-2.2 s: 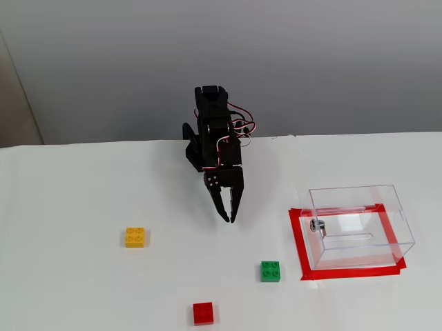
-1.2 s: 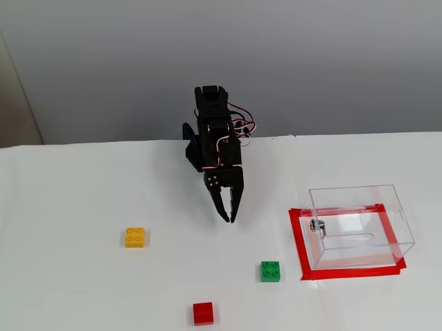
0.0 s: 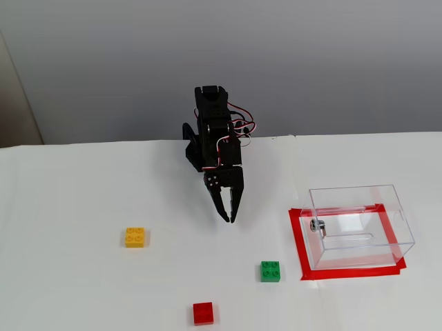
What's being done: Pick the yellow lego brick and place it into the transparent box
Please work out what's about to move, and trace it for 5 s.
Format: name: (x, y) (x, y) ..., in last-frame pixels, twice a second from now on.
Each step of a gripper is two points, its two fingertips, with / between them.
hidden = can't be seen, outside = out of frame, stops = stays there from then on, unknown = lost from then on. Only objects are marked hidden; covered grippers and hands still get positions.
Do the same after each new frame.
black robot gripper: (228, 221)/(233, 222) (228, 221)/(233, 222) (228, 221)/(233, 222) (229, 216)/(234, 217) (202, 211)/(221, 211) (158, 203)/(178, 209) (135, 200)/(157, 217) (123, 199)/(145, 226) (127, 206)/(136, 234) (118, 219)/(122, 246) (118, 223)/(120, 249)

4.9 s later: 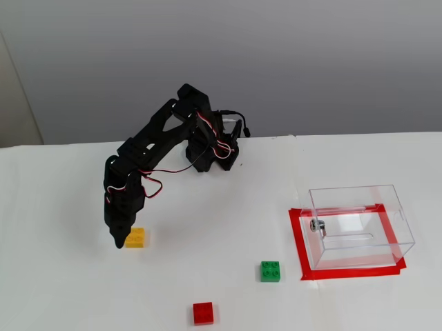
yellow lego brick: (135, 237) (135, 237) (135, 237) (135, 237) (135, 237) (136, 240) (136, 244) (170, 232) (232, 212) (303, 191) (325, 197)
black robot gripper: (117, 222)/(119, 248) (123, 228)/(123, 254) (131, 231)/(131, 257) (133, 232)/(132, 258) (133, 233)/(132, 259) (133, 235)/(132, 256) (133, 235)/(131, 256) (161, 227)/(169, 243) (219, 214)/(239, 220) (292, 202)/(317, 194) (315, 208)/(338, 196)

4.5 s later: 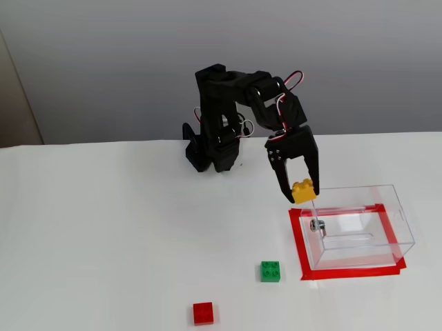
yellow lego brick: (303, 191) (325, 197) (346, 203) (367, 208) (364, 219) (360, 229) (357, 237) stops
black robot gripper: (292, 202)/(317, 194) (315, 208)/(338, 196) (338, 213)/(358, 198) (360, 219)/(379, 200) (344, 213)/(358, 200) (328, 207)/(337, 201) (297, 202)/(303, 201) (245, 203)/(250, 204) (222, 208)/(227, 210) (220, 214)/(225, 216) (219, 217)/(223, 218)

